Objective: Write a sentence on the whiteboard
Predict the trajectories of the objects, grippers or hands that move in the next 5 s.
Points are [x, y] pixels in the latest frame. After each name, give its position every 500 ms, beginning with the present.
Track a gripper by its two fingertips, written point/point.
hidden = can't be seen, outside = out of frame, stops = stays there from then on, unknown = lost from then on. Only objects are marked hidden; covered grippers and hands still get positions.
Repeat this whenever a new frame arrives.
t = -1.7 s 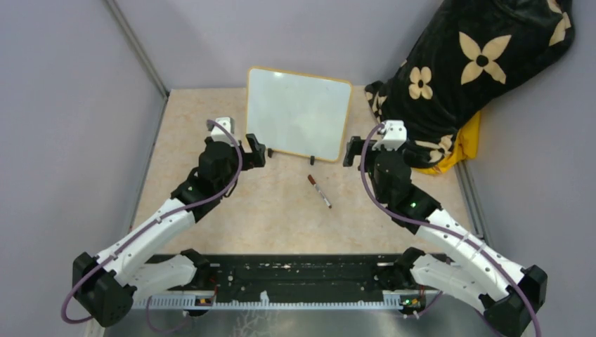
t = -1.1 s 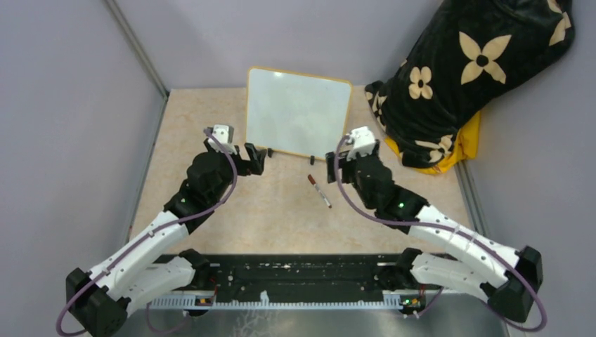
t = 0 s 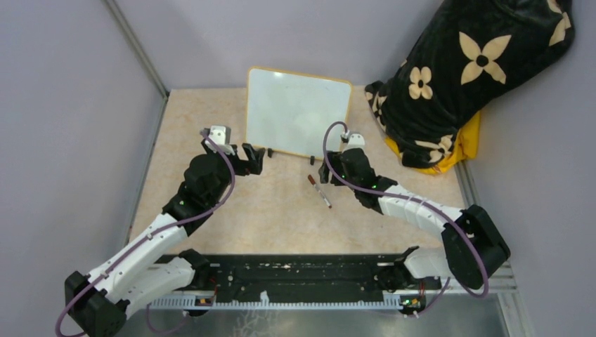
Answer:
yellow-framed whiteboard: [298, 115] [298, 115] [298, 115] [298, 115] [298, 115] [298, 114] [298, 114] [299, 115] [300, 123] [300, 130] [300, 130]
robot's right gripper: [320, 170]/[339, 170] [314, 188]/[331, 185] [318, 197]/[332, 193] [313, 174]/[328, 173] [305, 164]/[319, 164] [307, 163]/[318, 163] [310, 163]/[316, 163] [311, 163]/[315, 163] [320, 170]/[324, 169] [325, 177]/[328, 175] [324, 177]/[328, 176]

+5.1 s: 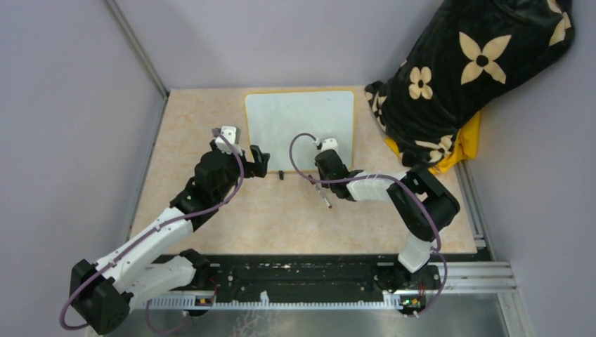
white marker pen: [320, 192] [320, 192] [320, 192] [320, 192] [320, 192] hidden hidden [320, 195] [314, 186] [303, 180] [299, 179]
red marker cap: [311, 179] [311, 179] [311, 179] [311, 179] [311, 179] hidden hidden hidden [304, 171] [295, 163] [291, 161]
robot's left gripper: [243, 150]/[268, 154] [243, 151]/[268, 154] [243, 151]/[268, 154] [243, 151]/[269, 154] [243, 151]/[269, 154] [243, 150]/[268, 154] [242, 149]/[267, 153] [241, 149]/[266, 152] [246, 147]/[270, 152] [267, 149]/[283, 160] [283, 162]/[293, 169]
robot's right gripper: [324, 177]/[328, 176] [319, 179]/[329, 177] [322, 179]/[328, 178] [319, 181]/[332, 179] [317, 189]/[332, 186] [314, 200]/[327, 195] [315, 195]/[325, 191] [321, 194]/[322, 194] [319, 192]/[320, 191] [303, 183]/[304, 182] [298, 181]/[299, 180]

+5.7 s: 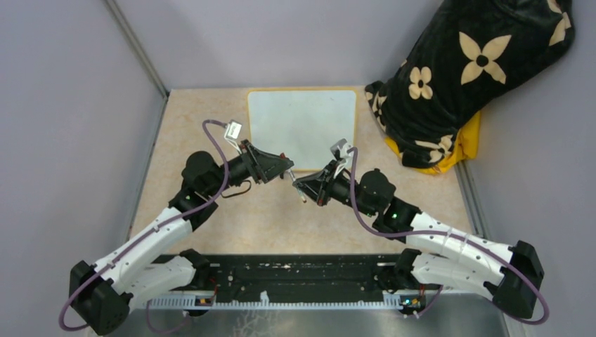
white marker pen: [293, 179] [291, 182] [288, 184] [286, 187] [289, 187] [292, 187] [295, 189] [304, 193] [315, 191] [325, 187] [326, 187]
red marker cap: [284, 159] [282, 162] [279, 165] [278, 166] [280, 166] [281, 166] [278, 162] [261, 148] [260, 174] [264, 210] [269, 212]
robot's left gripper: [289, 160]/[293, 162] [291, 163]/[291, 163] [286, 166]/[286, 166] [285, 167]/[285, 167] [285, 166]/[285, 166] [285, 165]/[285, 165] [285, 165]/[285, 165] [267, 139]/[267, 139] [256, 174]/[256, 174] [266, 209]/[266, 209] [268, 211]/[271, 211]
robot's right gripper: [294, 181]/[295, 180] [290, 187]/[297, 180] [278, 187]/[286, 177] [280, 184]/[281, 183] [283, 184]/[284, 183] [287, 183]/[288, 182] [289, 184]/[290, 183] [295, 193]/[296, 192] [320, 182]/[321, 182] stops

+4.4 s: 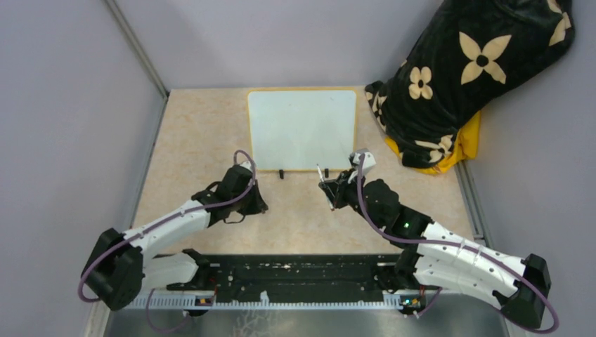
white marker pen: [325, 187] [326, 187] [327, 187] [328, 187] [313, 183] [299, 184] [289, 185] [285, 187] stops
robot's left gripper: [265, 207]/[265, 207] [268, 211]/[271, 211] [267, 210]/[274, 209] [261, 196]/[278, 193] [238, 158]/[257, 153] [258, 159]/[273, 164] [266, 163]/[275, 173] [273, 166]/[277, 176] [276, 171]/[277, 176] stops
robot's right gripper: [322, 182]/[323, 182] [324, 182]/[325, 182] [324, 182]/[325, 182] [324, 183]/[326, 182] [309, 179]/[310, 178] [292, 182]/[293, 181] [283, 180]/[283, 179] [279, 184]/[279, 183] stops

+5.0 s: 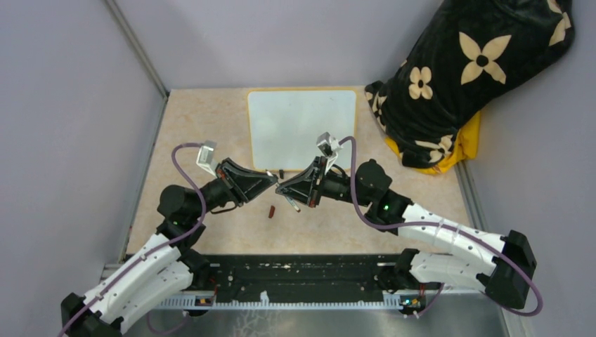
white marker pen: [282, 190] [278, 184] [277, 183] [279, 186] [281, 189] [281, 189] [273, 176] [260, 153] [258, 147] [251, 142] [249, 141]
robot's left gripper: [276, 176]/[276, 176] [271, 171]/[271, 172] [269, 171]/[269, 171] [268, 171]/[268, 171] [270, 173]/[271, 177] [273, 177]/[273, 177] [255, 161]/[255, 161] [239, 140]/[239, 140] [237, 135]/[237, 135] [226, 132]/[226, 132] [225, 131]/[225, 131]
robot's right gripper: [276, 187]/[277, 186] [274, 185]/[279, 177] [271, 186]/[275, 179] [273, 184]/[273, 183] [277, 189]/[278, 187] [278, 191]/[278, 190] [281, 180]/[289, 168] [271, 156]/[278, 146] [262, 145]/[272, 135] [276, 140]/[297, 137] [278, 139]/[304, 133]

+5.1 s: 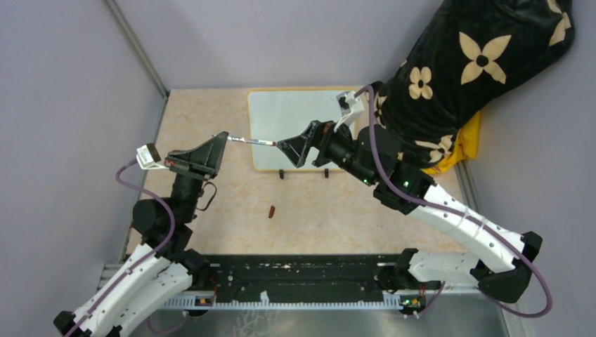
robot's left gripper: [225, 131]/[225, 131] [230, 130]/[230, 130] [233, 129]/[233, 129] stops
robot's right gripper: [279, 142]/[304, 136] [286, 134]/[308, 128] [272, 145]/[287, 133] [262, 140]/[270, 132] [258, 140]/[262, 136] [258, 139]/[260, 137] stops

